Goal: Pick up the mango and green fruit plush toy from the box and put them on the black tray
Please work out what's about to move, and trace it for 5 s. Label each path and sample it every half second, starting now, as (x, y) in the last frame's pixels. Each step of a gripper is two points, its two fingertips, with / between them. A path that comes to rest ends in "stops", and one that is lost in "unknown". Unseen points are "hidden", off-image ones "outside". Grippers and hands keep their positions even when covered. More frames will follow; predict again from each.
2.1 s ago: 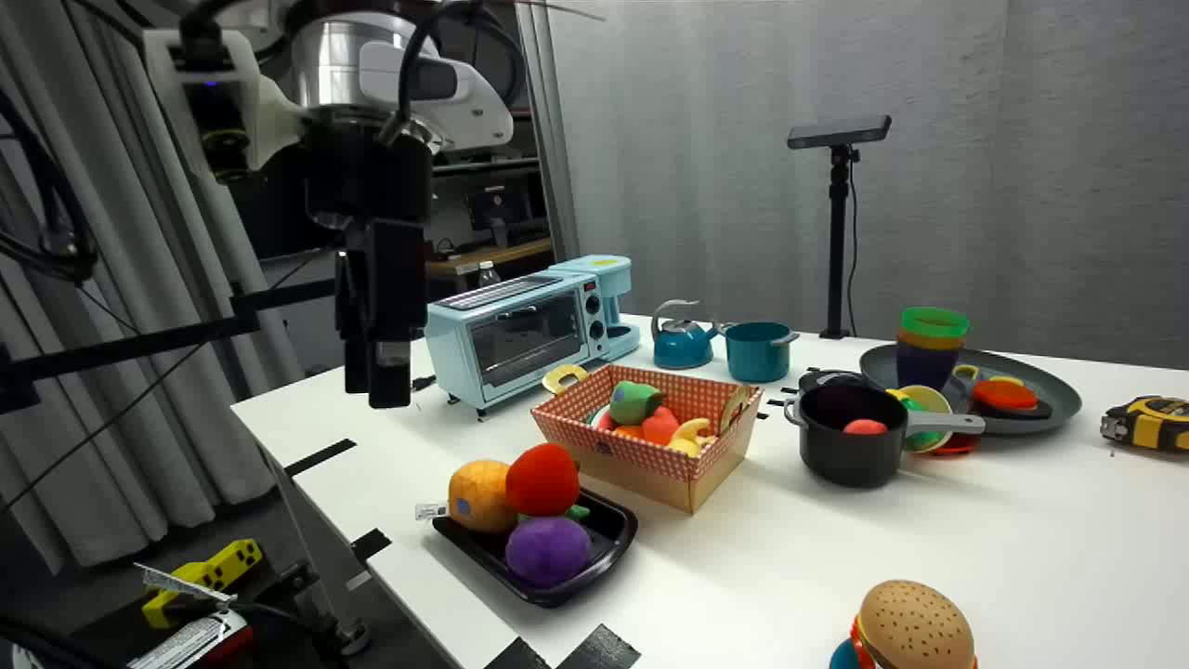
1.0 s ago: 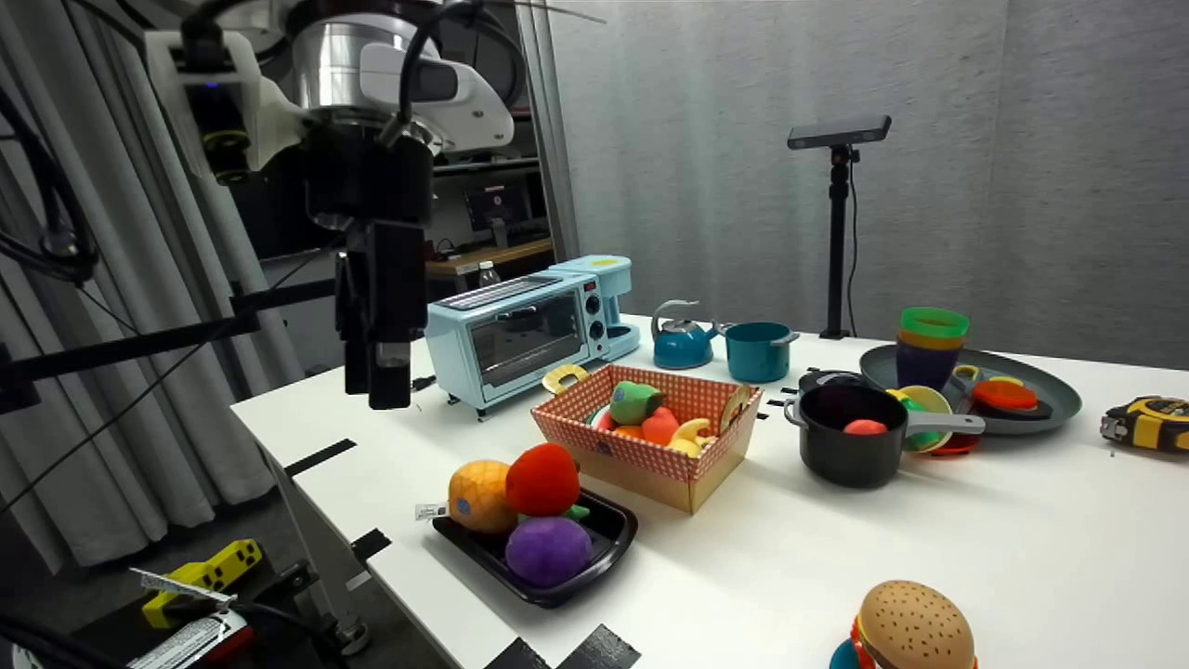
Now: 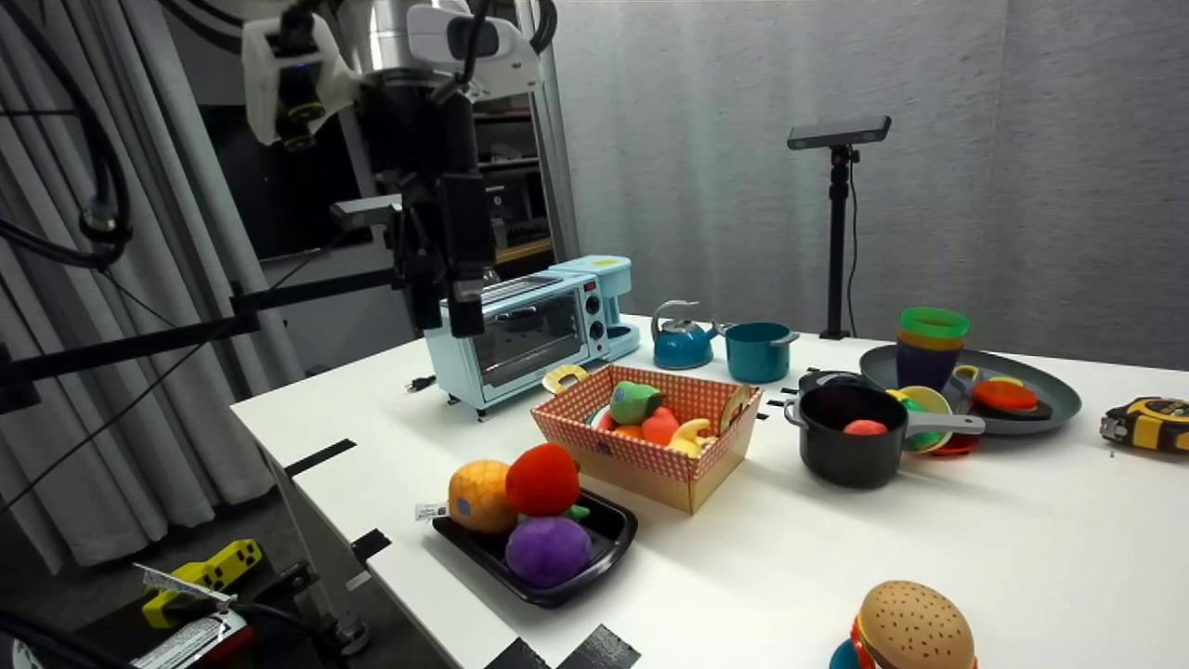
gripper: (467, 335)/(430, 329) (516, 270)/(476, 262) (539, 260)/(498, 251) (551, 267)/(510, 258) (555, 272)/(513, 263) (588, 295)/(546, 286) (624, 325)/(574, 321) (653, 351)/(595, 351) (676, 368)/(616, 371) (690, 387)/(628, 392) (682, 411)/(621, 415)

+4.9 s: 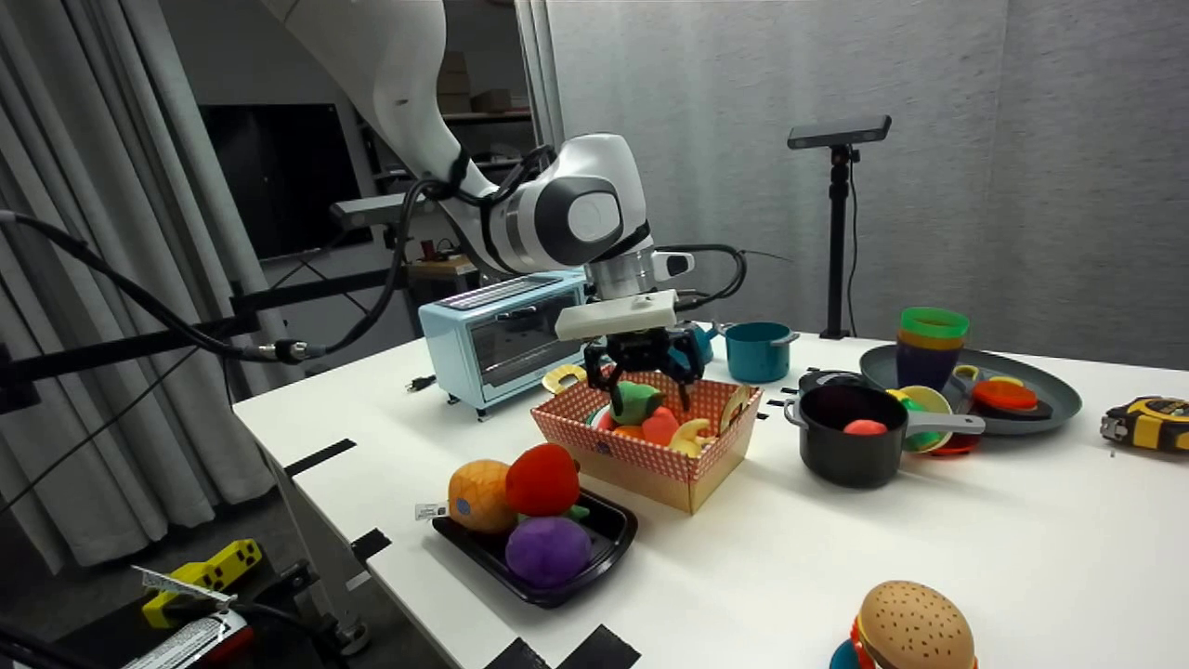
red-orange mango toy: (658, 429) (657, 429) (656, 429) (651, 421) (644, 408) (613, 394) (575, 393) (539, 401) (520, 403) (527, 442) (597, 475)
gripper: (684, 407)/(622, 412) (681, 432)/(619, 434) (673, 436)/(638, 437) (664, 432)/(654, 433) (655, 416)/(645, 417) (618, 393)/(608, 395) (576, 390)/(565, 391) (543, 401)/(533, 402) (523, 403)/(513, 405) (532, 402)/(496, 406) (544, 394)/(481, 400)

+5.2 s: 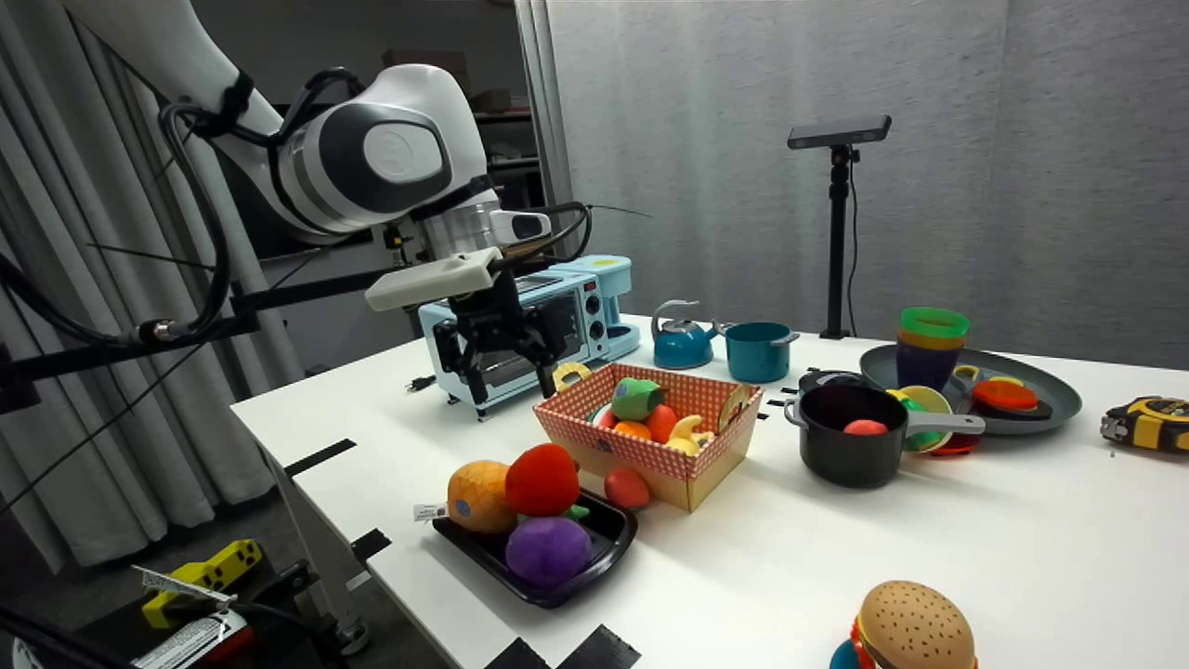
gripper: (548, 392)/(485, 398) (578, 357)/(518, 363) (589, 340)/(534, 339) (592, 338)/(549, 327) (601, 345)/(575, 328) (600, 358)/(585, 338) (628, 390)/(615, 365) (636, 398)/(624, 372) (641, 406)/(630, 383) (640, 401)/(636, 392) (630, 385)/(627, 379)

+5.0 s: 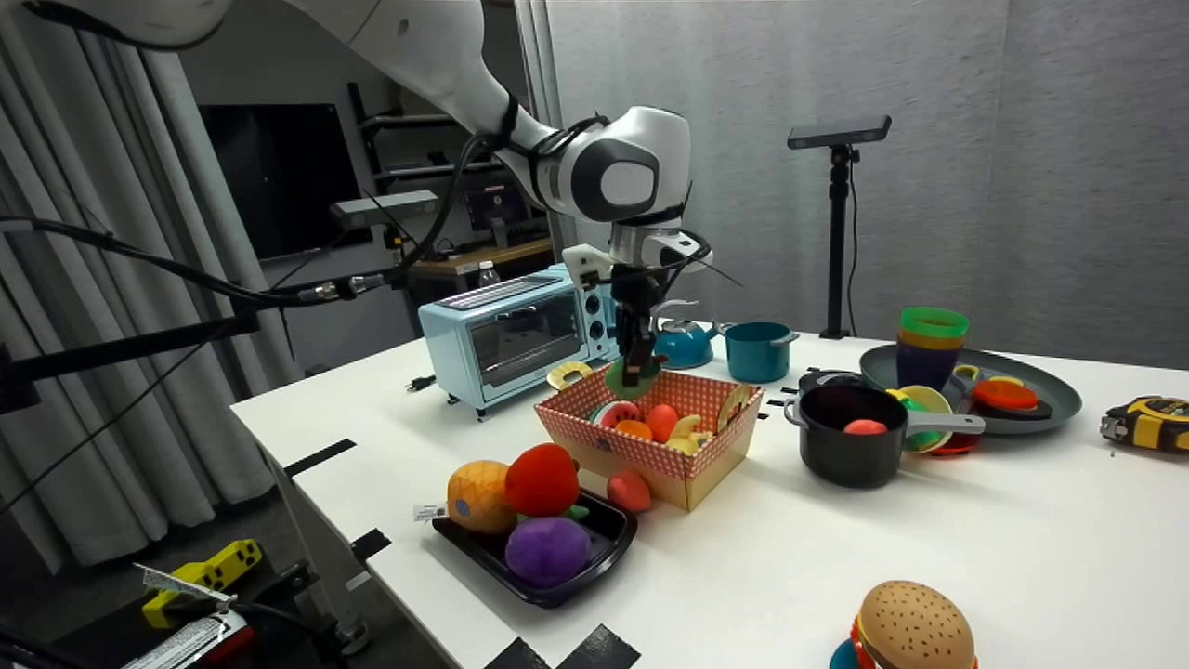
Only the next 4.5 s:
green fruit plush toy: (632, 377) (588, 370) (541, 381) (532, 402) (545, 425) (558, 448) stops
gripper: (630, 385)/(627, 379) (588, 376)/(585, 369) (538, 387)/(534, 381) (508, 413)/(504, 407) (508, 418)/(499, 406) (516, 416)/(494, 392) (517, 412)/(494, 388) (546, 392)/(517, 373) (559, 372)/(528, 355) (555, 358)/(524, 339)

